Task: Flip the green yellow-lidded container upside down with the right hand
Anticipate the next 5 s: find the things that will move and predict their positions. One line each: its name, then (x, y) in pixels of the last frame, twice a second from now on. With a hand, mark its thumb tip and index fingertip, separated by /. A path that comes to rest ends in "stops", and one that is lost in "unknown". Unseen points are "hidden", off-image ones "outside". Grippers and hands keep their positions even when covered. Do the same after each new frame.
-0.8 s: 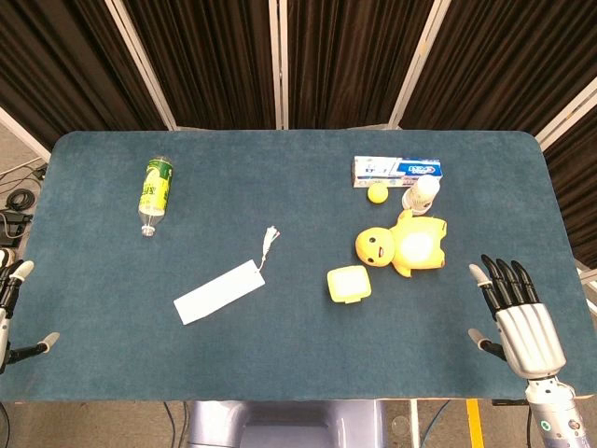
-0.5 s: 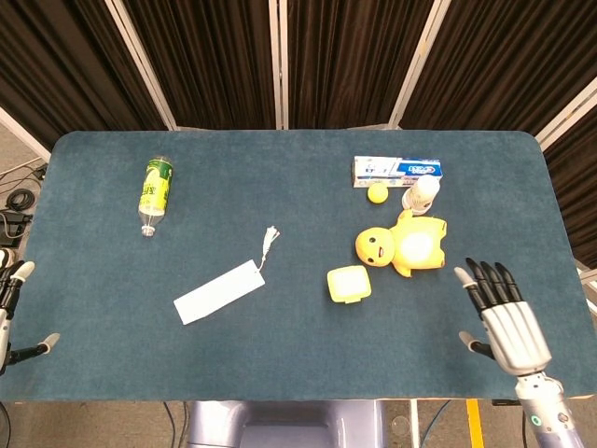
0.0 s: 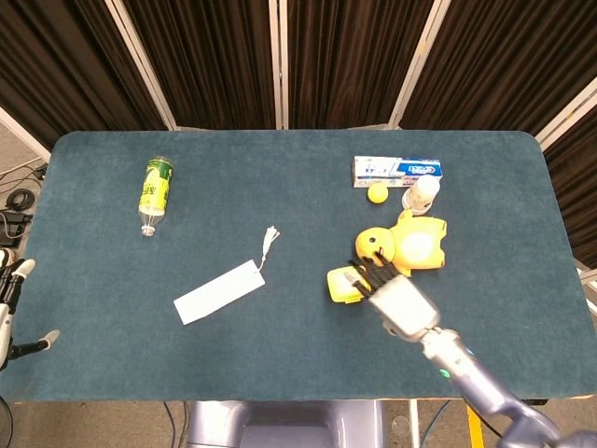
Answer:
green container with yellow lid: (348, 285) (348, 285) (349, 282) (339, 287) (336, 299) (343, 313) (363, 325) (363, 326) (363, 326) (363, 326) (359, 322)
left robot hand: (58, 332)/(33, 261) (61, 331)/(37, 261) (61, 332)/(39, 262) (65, 335)/(45, 264) (70, 336)/(51, 265) stops
right robot hand: (386, 326)/(346, 274) (328, 304)/(299, 277) (335, 302)/(313, 278) (335, 304)/(314, 276) (331, 313)/(319, 283) (335, 328)/(324, 291) (364, 343)/(332, 289) (373, 344)/(330, 300) (351, 343)/(316, 318) (345, 344)/(315, 325) (343, 340)/(314, 320)

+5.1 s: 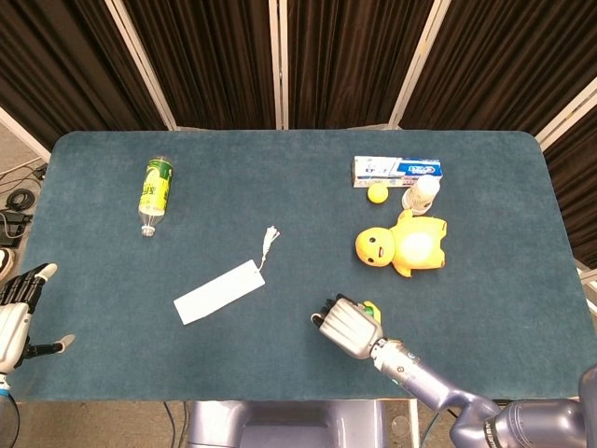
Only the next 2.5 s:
green container with yellow lid: (358, 322) (337, 325) (330, 320) (336, 314) (347, 313) (355, 320)
right robot hand: (343, 340)/(313, 319) (324, 338)/(304, 310) (318, 330)/(302, 304) (341, 333)/(318, 305) (365, 344)/(341, 317) (393, 346)/(362, 305)

